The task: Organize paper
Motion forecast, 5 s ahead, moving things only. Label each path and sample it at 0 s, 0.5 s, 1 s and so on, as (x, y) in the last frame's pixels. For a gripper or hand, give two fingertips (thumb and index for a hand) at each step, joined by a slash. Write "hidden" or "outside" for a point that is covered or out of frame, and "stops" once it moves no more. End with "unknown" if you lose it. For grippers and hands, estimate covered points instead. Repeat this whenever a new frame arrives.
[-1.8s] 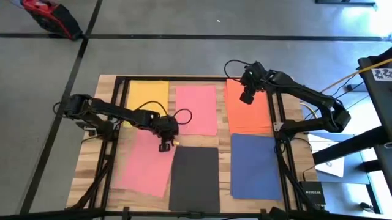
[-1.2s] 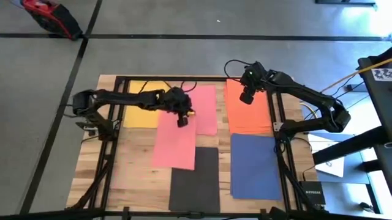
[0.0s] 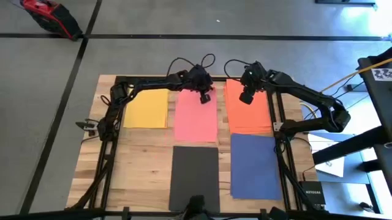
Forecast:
left gripper: (211, 91)/(211, 91) (209, 89)/(209, 89) (208, 89)/(206, 86) (207, 92)/(206, 86) (200, 105)/(204, 99) (188, 121)/(198, 120) (182, 129)/(194, 131) (179, 132)/(192, 135) (175, 133)/(187, 138) (168, 131)/(178, 139) (165, 130)/(175, 136)
right gripper: (243, 87)/(244, 85) (243, 87)/(244, 85) (243, 87)/(244, 85) (243, 89)/(245, 86) (243, 96)/(245, 92) (243, 109)/(245, 106) (242, 116)/(244, 113) (242, 118)/(243, 115) (238, 120)/(240, 117) (230, 121)/(232, 119) (223, 126)/(224, 124)

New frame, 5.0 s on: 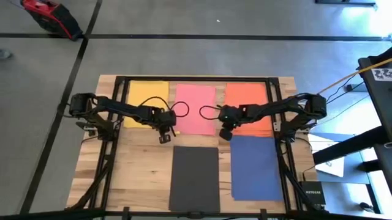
left gripper: (165, 130)/(175, 136) (167, 129)/(177, 136) (168, 129)/(178, 135) (168, 130)/(178, 137) (168, 136)/(173, 141) (170, 145)/(172, 149) (170, 145)/(172, 148) (170, 145)/(172, 148) (170, 146)/(172, 149) (170, 147)/(172, 149) (173, 147)/(175, 150)
right gripper: (223, 126)/(224, 124) (221, 126)/(222, 123) (217, 125)/(219, 123) (217, 126)/(219, 124) (216, 130)/(217, 127) (213, 137)/(213, 134) (212, 137)/(213, 135) (212, 137)/(213, 135) (211, 140)/(212, 137) stops
hand on the left: outside outside (20, 37)/(21, 43) outside (78, 1)/(83, 6) outside outside outside outside outside (45, 16)/(44, 26)
hand on the right: outside outside outside outside (134, 5)/(138, 8) (203, 50)/(208, 55) (187, 52)/(191, 57) (189, 68)/(192, 73) (191, 62)/(194, 67) (190, 57)/(193, 61) (174, 44)/(178, 48)

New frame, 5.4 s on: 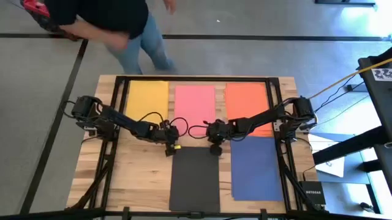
left gripper: (174, 147)/(176, 149) (175, 143)/(176, 145) (175, 141)/(177, 144) (175, 139)/(177, 142) (175, 137)/(177, 140) (175, 138)/(177, 140) (175, 139)/(177, 141) (175, 138)/(177, 141) (173, 137)/(174, 140) stops
right gripper: (209, 141)/(209, 138) (208, 138)/(209, 136) (208, 135)/(209, 133) (208, 133)/(208, 131) (208, 133)/(208, 131) (208, 134)/(208, 132) (209, 137)/(210, 135) (213, 137)/(213, 135) (218, 136)/(219, 134) (229, 131)/(229, 128) (231, 130)/(231, 127)
hand on the right: (167, 9)/(171, 14) outside outside outside outside outside outside (173, 9)/(177, 15) outside (197, 17)/(201, 22) (200, 30)/(204, 36)

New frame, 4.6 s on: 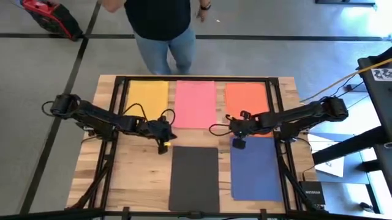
hand on the right: (197, 17)/(201, 22) (201, 34)/(204, 39) (205, 50)/(208, 56) (208, 57)/(210, 62) (210, 48)/(213, 53) (196, 32)/(200, 36) (167, 9)/(171, 14) outside outside outside outside

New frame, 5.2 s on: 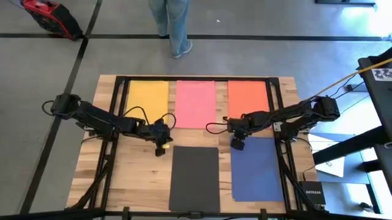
black paper stack: (195, 178) (195, 178) (195, 178) (194, 175) (195, 172) (195, 170) stops
left gripper: (171, 140)/(173, 140) (173, 155)/(175, 155) (186, 167)/(186, 166) (186, 164)/(187, 163) (188, 161)/(188, 159) (186, 155)/(187, 154) (183, 148)/(183, 147) (180, 142)/(180, 140) stops
right gripper: (228, 129)/(229, 126) (223, 134)/(224, 131) (226, 140)/(226, 137) (226, 140)/(226, 137) (226, 140)/(226, 137) (223, 137)/(223, 135) (219, 133)/(219, 131) (214, 129)/(214, 127) (211, 128)/(212, 125) (214, 128)/(214, 126) (210, 131)/(211, 128)

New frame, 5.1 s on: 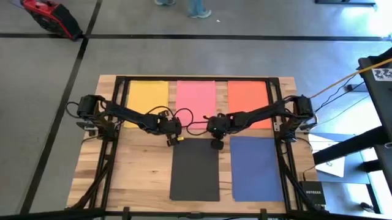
left gripper: (179, 139)/(179, 137) (179, 139)/(179, 137) (179, 139)/(179, 137) (177, 140)/(178, 139) (174, 143)/(175, 141) (173, 138)/(173, 137) (168, 129)/(168, 127) (169, 120)/(172, 121) (169, 113)/(177, 119) stops
right gripper: (209, 131)/(210, 129) (208, 130)/(209, 128) (208, 129)/(208, 127) (209, 129)/(210, 126) (215, 130)/(215, 128) (221, 131)/(221, 128) stops
hand on the left: outside outside outside outside outside outside outside outside outside (253, 12)/(249, 16) (295, 40)/(290, 44)

